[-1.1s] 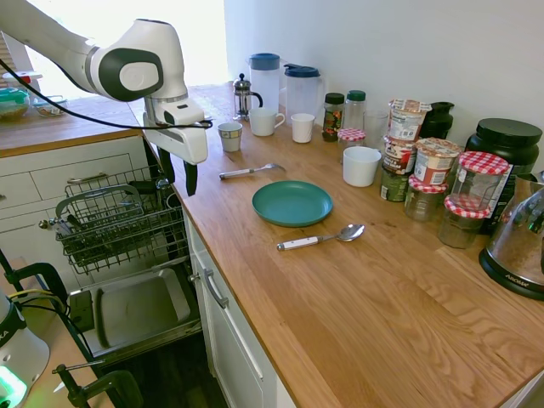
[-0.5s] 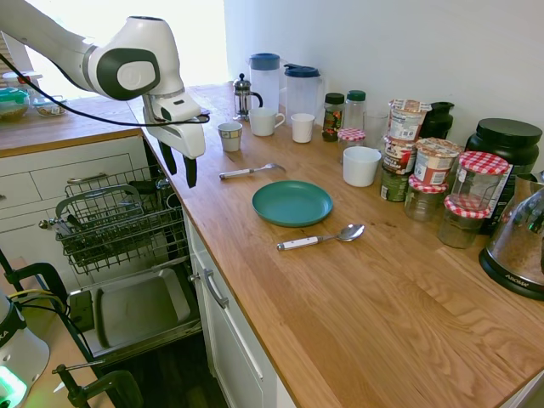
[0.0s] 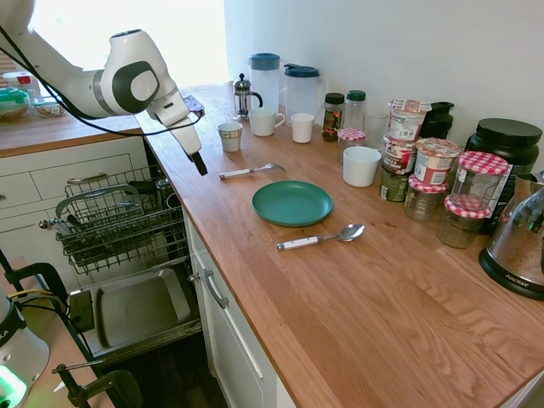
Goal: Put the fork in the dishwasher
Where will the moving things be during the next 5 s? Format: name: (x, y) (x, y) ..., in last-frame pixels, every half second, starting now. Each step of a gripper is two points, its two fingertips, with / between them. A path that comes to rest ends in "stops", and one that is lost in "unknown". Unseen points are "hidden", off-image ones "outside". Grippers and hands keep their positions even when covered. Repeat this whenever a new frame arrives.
white-handled fork: (252, 171) (252, 171) (252, 171) (252, 171) (252, 171) (252, 170) (235, 158) (209, 142) (153, 139) (118, 153) (101, 172)
gripper: (207, 172)/(198, 160) (227, 176)/(219, 163) (235, 179)/(228, 167) (236, 180)/(230, 168) (240, 177)/(237, 170) (238, 175)/(237, 172) (232, 164)/(231, 163) (202, 134)/(201, 133) (151, 128)/(149, 127) (115, 144)/(113, 143) (98, 165)/(96, 165)

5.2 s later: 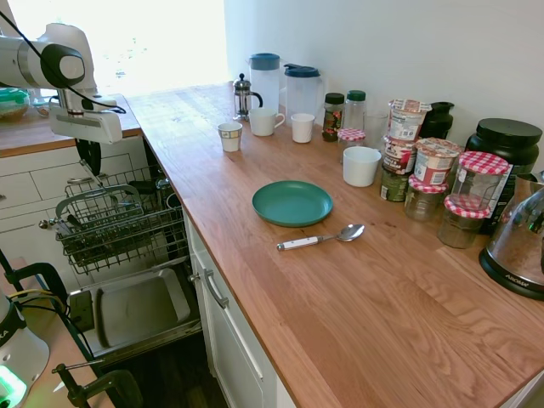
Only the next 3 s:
white-handled fork: (95, 179) (97, 188) (96, 197) (102, 204) (104, 206) (104, 213) (105, 221)
gripper: (95, 174)/(92, 173) (93, 180)/(90, 179) (96, 190)/(94, 189) (103, 200)/(100, 199) (104, 200)/(102, 200) (102, 200)/(99, 200) (104, 196)/(95, 194)

